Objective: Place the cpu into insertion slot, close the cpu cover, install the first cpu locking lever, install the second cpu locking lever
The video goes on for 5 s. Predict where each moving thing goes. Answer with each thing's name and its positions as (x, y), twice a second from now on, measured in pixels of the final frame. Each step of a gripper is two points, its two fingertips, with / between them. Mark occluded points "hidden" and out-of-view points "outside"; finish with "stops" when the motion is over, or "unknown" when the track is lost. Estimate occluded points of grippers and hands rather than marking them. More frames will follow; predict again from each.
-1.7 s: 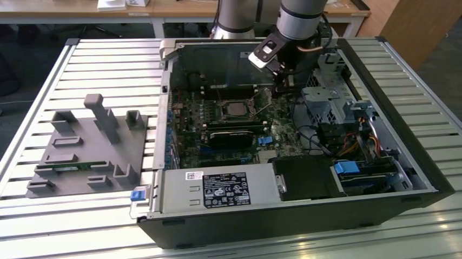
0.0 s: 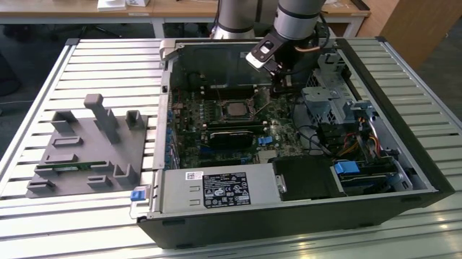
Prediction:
gripper: (274, 99)/(273, 98) (273, 99)/(272, 98) (272, 100)/(271, 98) (271, 100)/(271, 98) (271, 100)/(270, 98) (270, 100)/(270, 98) (269, 100)/(269, 98) (268, 100)/(268, 98) (266, 100)/(265, 98) (263, 100)/(262, 98) (261, 100)/(260, 99)

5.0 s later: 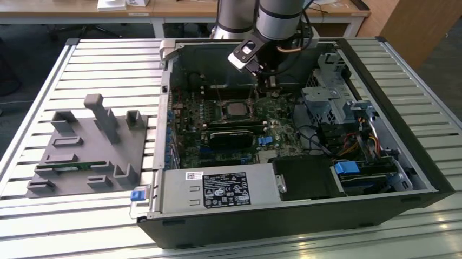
metal CPU locking lever: (256, 105) (255, 105) (253, 105) (251, 105) (250, 105) (250, 106) (249, 106) (248, 107) stops
gripper: (261, 100)/(260, 99) (259, 100)/(258, 99) (256, 101)/(255, 99) (253, 101)/(252, 99) (251, 102)/(251, 100) (250, 104)/(249, 102) (249, 105)/(249, 103) (247, 105)/(247, 103) (244, 105)/(244, 104) stops

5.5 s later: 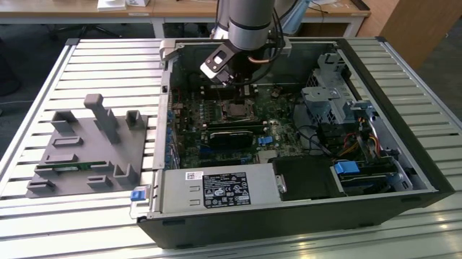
metal CPU locking lever: (244, 109) (243, 109) (243, 110) (242, 111) (241, 112) (241, 113) (240, 115) stops
gripper: (239, 107)/(239, 106) (238, 108)/(238, 107) (238, 109)/(237, 107) (236, 109)/(236, 108) (235, 109)/(235, 108) (233, 110)/(232, 108) stops

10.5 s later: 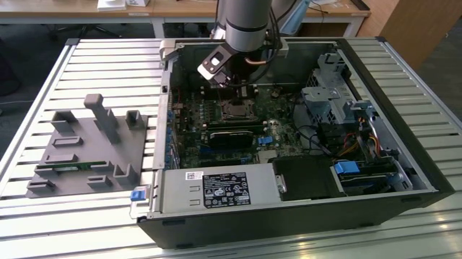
gripper: (237, 108)/(237, 107) (237, 107)/(237, 105) (237, 105)/(237, 103) (238, 103)/(237, 101) (238, 101)/(238, 99) (238, 97)/(238, 95) (239, 93)/(238, 91) stops

